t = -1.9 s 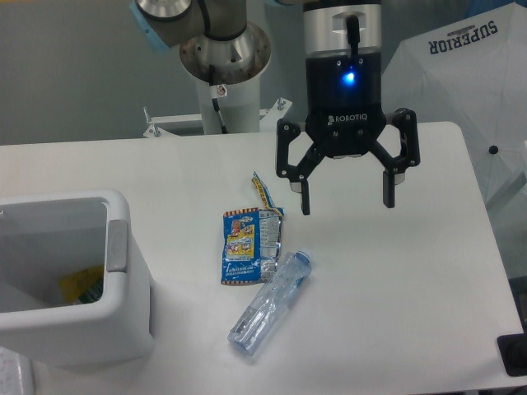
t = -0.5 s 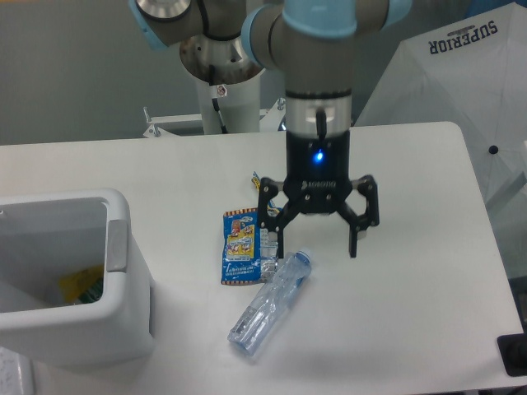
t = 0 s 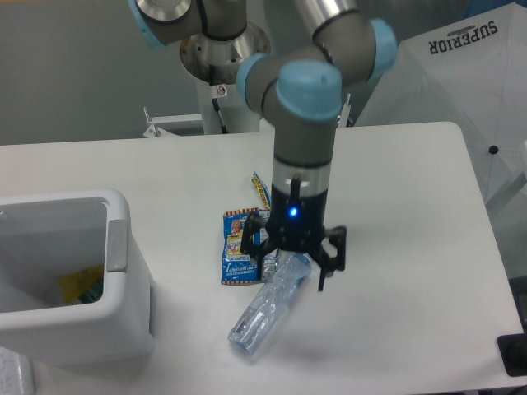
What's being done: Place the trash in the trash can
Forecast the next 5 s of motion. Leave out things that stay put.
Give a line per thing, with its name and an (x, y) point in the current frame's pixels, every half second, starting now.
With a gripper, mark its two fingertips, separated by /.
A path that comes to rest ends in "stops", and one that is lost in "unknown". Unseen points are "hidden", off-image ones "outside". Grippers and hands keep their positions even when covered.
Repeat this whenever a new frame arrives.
gripper: (319, 284)/(263, 274) (304, 296)/(255, 282) (292, 314)/(247, 298) (283, 334)/(240, 315) (277, 340)/(235, 321) (272, 341)/(232, 320) (272, 342)/(233, 321) (273, 343)/(233, 323) (268, 342)/(240, 327) (267, 341)/(240, 327) (272, 338)/(245, 324)

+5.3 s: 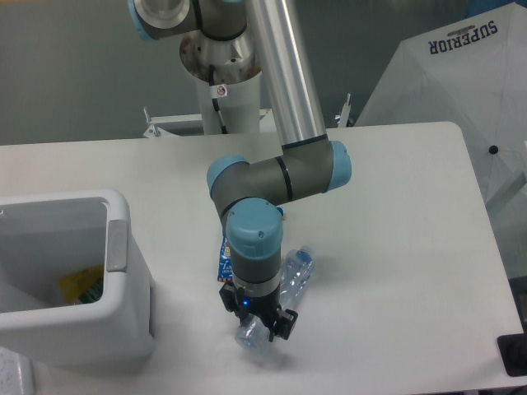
clear plastic bottle: (276, 301) (296, 302) (321, 312) (291, 294) (196, 270) (102, 259) (30, 256) (35, 284) (53, 291) stops
gripper: (273, 338)/(246, 325) (292, 335)/(261, 323) (346, 353)/(300, 346) (317, 334)/(263, 331) (206, 286)/(145, 278) (50, 271)/outside (8, 294)/outside (19, 297)/outside (31, 281)/outside (170, 273)/(96, 263) (274, 225)/(217, 225)

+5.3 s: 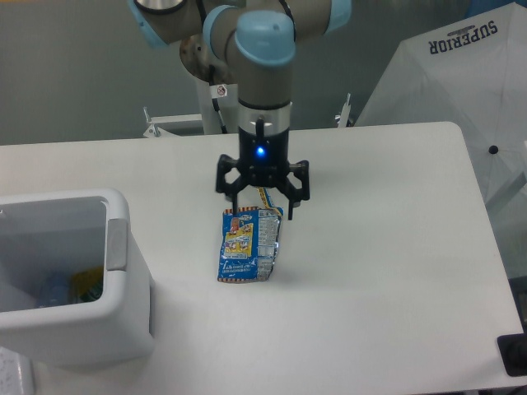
blue snack wrapper: (249, 242) (249, 242) (249, 242) (249, 242) (249, 242) (249, 242) (249, 242) (249, 242) (271, 241) (304, 239) (337, 237)
gripper: (285, 217)/(235, 213) (303, 203)/(266, 183) (297, 213)/(272, 185) (297, 218)/(273, 189) (294, 228)/(268, 199) (290, 226)/(267, 199) (291, 224)/(271, 201) (281, 213)/(278, 210) (281, 210)/(281, 210) (295, 203)/(295, 203) (323, 217)/(323, 217)

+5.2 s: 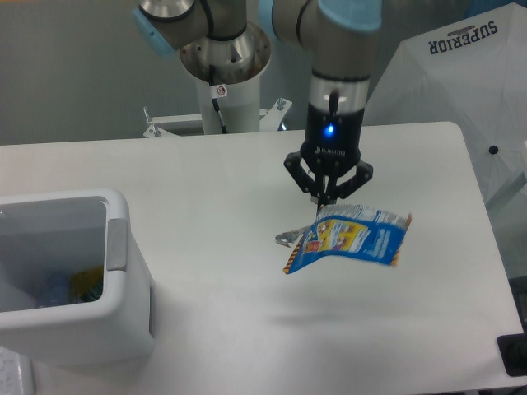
blue snack wrapper: (348, 236) (307, 199) (194, 192) (90, 216) (55, 240) (41, 249) (32, 256) (39, 259) (56, 269) (64, 264) (66, 263)
gripper: (324, 217)/(324, 217) (295, 201)/(295, 201) (174, 197)/(174, 197) (106, 228)/(106, 228) (100, 243)/(100, 243) (81, 245)/(81, 245) (72, 248)/(72, 248) (76, 246)/(72, 242) (77, 243)/(63, 228) (106, 230)/(61, 200) (229, 221)/(152, 205)

